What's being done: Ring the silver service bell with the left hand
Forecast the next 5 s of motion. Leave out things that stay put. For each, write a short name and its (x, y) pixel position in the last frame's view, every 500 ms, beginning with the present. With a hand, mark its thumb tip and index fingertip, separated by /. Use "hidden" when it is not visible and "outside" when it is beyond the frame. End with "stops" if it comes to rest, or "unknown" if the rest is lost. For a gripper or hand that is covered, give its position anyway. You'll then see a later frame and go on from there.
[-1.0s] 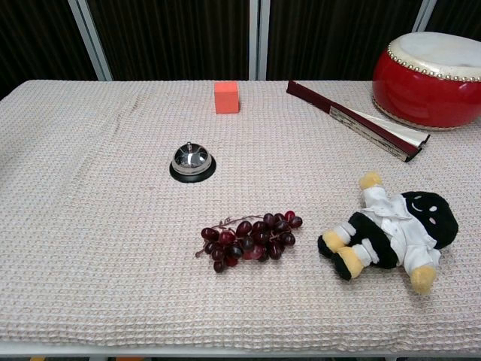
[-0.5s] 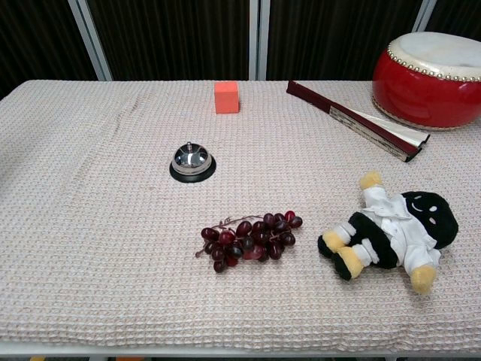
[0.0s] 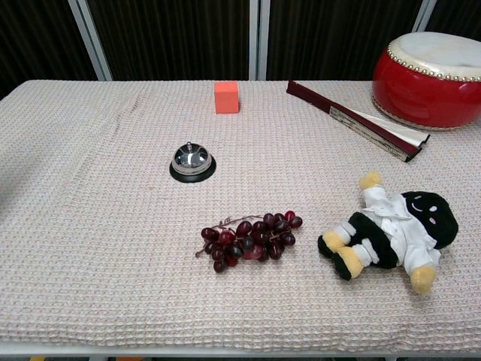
silver and black robot hand: outside (47, 190)/(74, 96) (156, 187)/(182, 105) (187, 185)/(211, 106) (198, 197)/(222, 123) (213, 190)/(215, 122) (220, 196)/(216, 142) (222, 187)/(219, 129) (224, 200)/(222, 143) (229, 199)/(228, 145) (239, 173)/(237, 119)

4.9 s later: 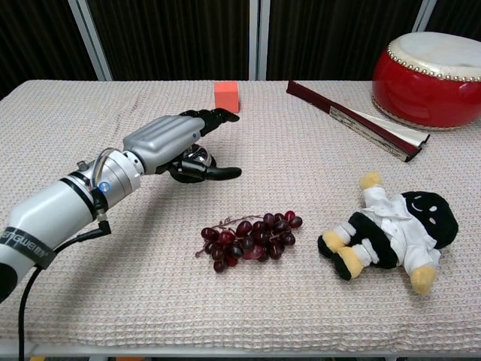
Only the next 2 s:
silver and black robot hand: (240, 172)/(238, 118) (235, 178)/(234, 124) (231, 183)/(230, 132) (225, 198)/(225, 146) (198, 108)/(192, 51)

